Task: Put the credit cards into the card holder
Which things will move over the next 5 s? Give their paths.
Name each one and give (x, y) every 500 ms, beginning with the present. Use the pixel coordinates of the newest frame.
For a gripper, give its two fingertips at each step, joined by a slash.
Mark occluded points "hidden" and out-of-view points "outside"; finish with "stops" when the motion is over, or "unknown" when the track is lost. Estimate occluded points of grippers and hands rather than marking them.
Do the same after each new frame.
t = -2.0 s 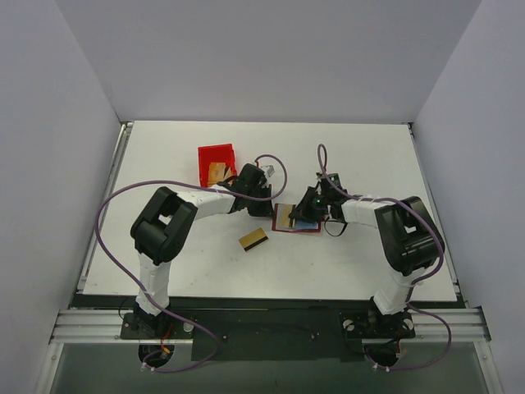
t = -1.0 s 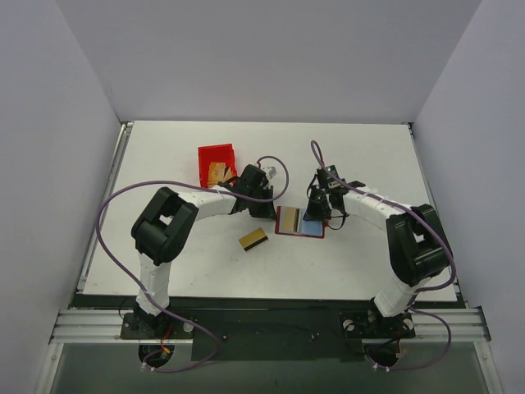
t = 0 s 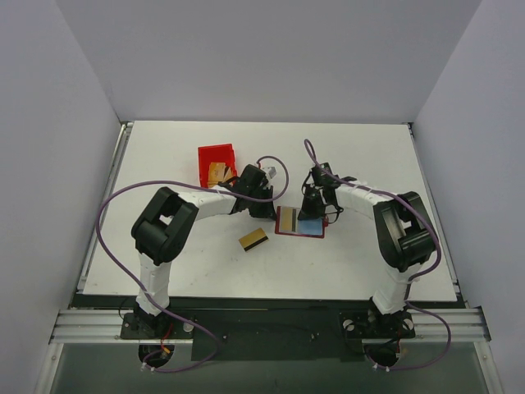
gold card with black stripe: (253, 239) (253, 239) (253, 239) (253, 239) (253, 239) (253, 239) (253, 239) (253, 239) (254, 241) (251, 249) (252, 260)
robot's left gripper: (276, 218)/(276, 218) (276, 218)/(276, 218) (276, 218)/(276, 218) (276, 218)/(276, 218) (276, 218)/(276, 218) (267, 215)/(267, 215) (244, 224)/(244, 224) (240, 233)/(240, 233) (244, 238)/(244, 238) (241, 248)/(241, 248) (242, 261)/(242, 261)
robot's right gripper: (298, 218)/(300, 218) (295, 218)/(297, 218) (296, 216)/(298, 217) (300, 219)/(302, 219) (303, 218)/(304, 218) (290, 220)/(292, 220) (270, 219)/(271, 219) (268, 224)/(269, 224) (264, 229)/(265, 230) (258, 236)/(259, 237) (255, 247)/(256, 247)

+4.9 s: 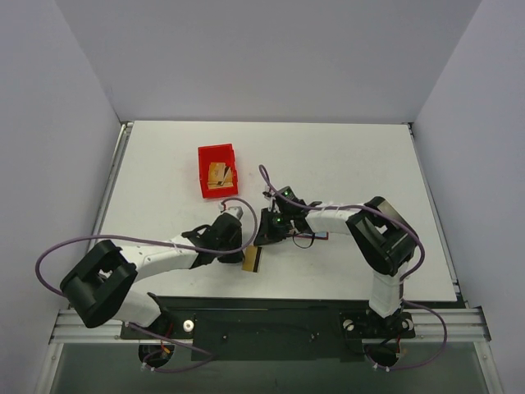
gold card with black stripe: (252, 259) (251, 268) (250, 276) (250, 282) (251, 286) (251, 289) (252, 291) (251, 291) (252, 287) (267, 242) (265, 216)
robot's left gripper: (243, 258)/(243, 258) (237, 269)/(237, 269) (240, 277)/(240, 277) (239, 288)/(239, 288) (243, 294)/(243, 294) (237, 285)/(237, 285) (234, 261)/(234, 261) (234, 261)/(234, 261) (234, 259)/(234, 259) (216, 227)/(231, 226) (239, 198)/(251, 199)
robot's right gripper: (255, 244)/(256, 244) (257, 254)/(258, 254) (253, 261)/(255, 261) (253, 270)/(255, 270) (255, 274)/(256, 274) (262, 280)/(269, 279) (255, 300)/(263, 301) (252, 302)/(261, 305) (256, 301)/(258, 302) (264, 256)/(266, 256) (264, 219)/(265, 219)

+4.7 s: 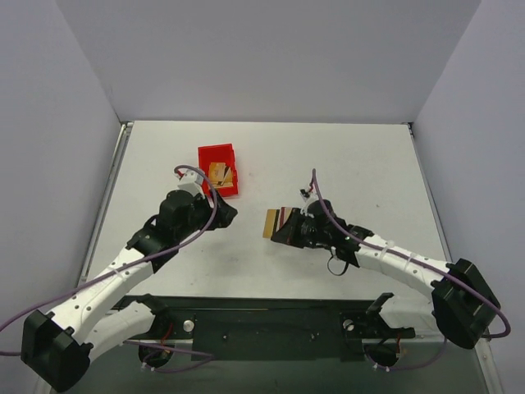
gold card with black stripe: (272, 224) (262, 212) (254, 204) (255, 205) (256, 206) (259, 211) (275, 205) (304, 210) (322, 219) (322, 221) (321, 223)
robot's left gripper: (220, 212)/(236, 211) (241, 197)/(251, 198) (250, 200)/(254, 201) (256, 203)/(256, 203) (256, 204)/(256, 204) (261, 209)/(261, 209) (257, 207)/(263, 207) (269, 214)/(269, 214) (272, 211)/(272, 211) stops
robot's right gripper: (271, 238)/(273, 238) (261, 220)/(262, 220) (259, 219)/(260, 219) (262, 217)/(265, 218) (264, 211)/(267, 211) (262, 210)/(263, 210) (274, 206)/(275, 206) (317, 214)/(319, 214) (321, 218)/(323, 218) (321, 217)/(323, 217) (319, 226)/(323, 226)

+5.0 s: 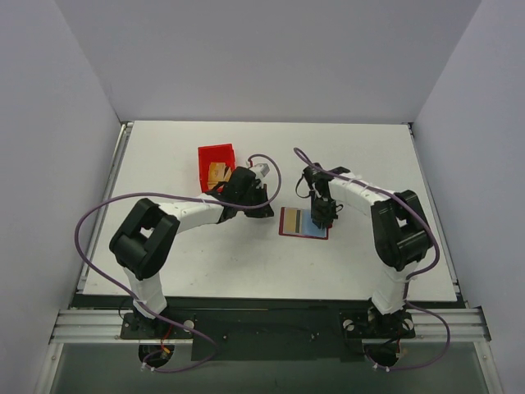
gold card with black stripe: (321, 223) (323, 222) (325, 221) (325, 221) (322, 221) (317, 221) (311, 221) (310, 220) (308, 220) (306, 220) (303, 220)
robot's left gripper: (273, 214)/(273, 214) (273, 214)/(273, 214) (273, 214)/(273, 214) (276, 218)/(276, 218) (276, 225)/(276, 225) stops
robot's right gripper: (320, 226)/(323, 226) (322, 218)/(325, 218) (322, 218)/(324, 218) (322, 218)/(324, 218) (319, 221)/(321, 221) (317, 221)/(319, 221) (309, 219)/(311, 220) (307, 219)/(309, 219) (306, 218)/(308, 219) (304, 219)/(306, 219) (301, 219)/(303, 219)

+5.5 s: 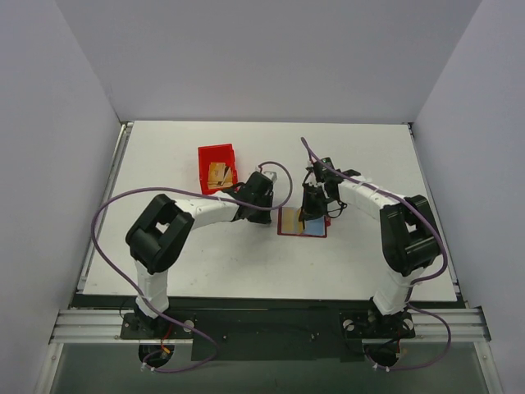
robot's left gripper: (269, 221)/(269, 221) (288, 213)/(288, 213) (294, 224)/(294, 224) (293, 227)/(293, 227) (293, 227)/(293, 227) (292, 227)/(292, 227) (292, 227)/(292, 227) (292, 226)/(292, 226) (291, 226)/(291, 226) (288, 218)/(288, 218) (271, 205)/(271, 205)
robot's right gripper: (300, 219)/(301, 220) (299, 219)/(301, 219) (298, 219)/(300, 219) (298, 218)/(300, 218) (306, 213)/(308, 214) (307, 213)/(308, 214) (308, 216)/(309, 217) (306, 217)/(308, 217) (303, 217)/(304, 218) (299, 217)/(300, 218) (289, 215)/(291, 216)

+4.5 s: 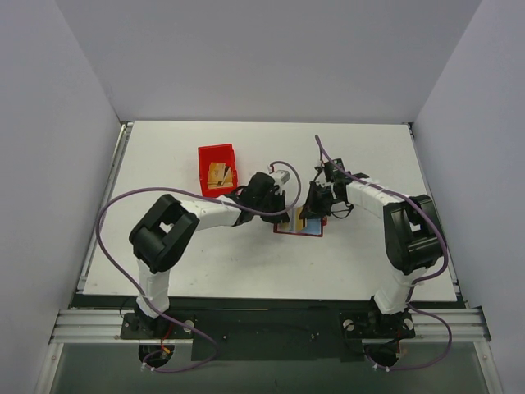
robot's left gripper: (289, 219)/(289, 219) (272, 205)/(272, 205) (271, 209)/(271, 209) (270, 215)/(270, 215) (271, 217)/(271, 217) stops
robot's right gripper: (300, 217)/(301, 218) (289, 215)/(291, 215) (291, 215)/(292, 215) (305, 213)/(306, 214) stops

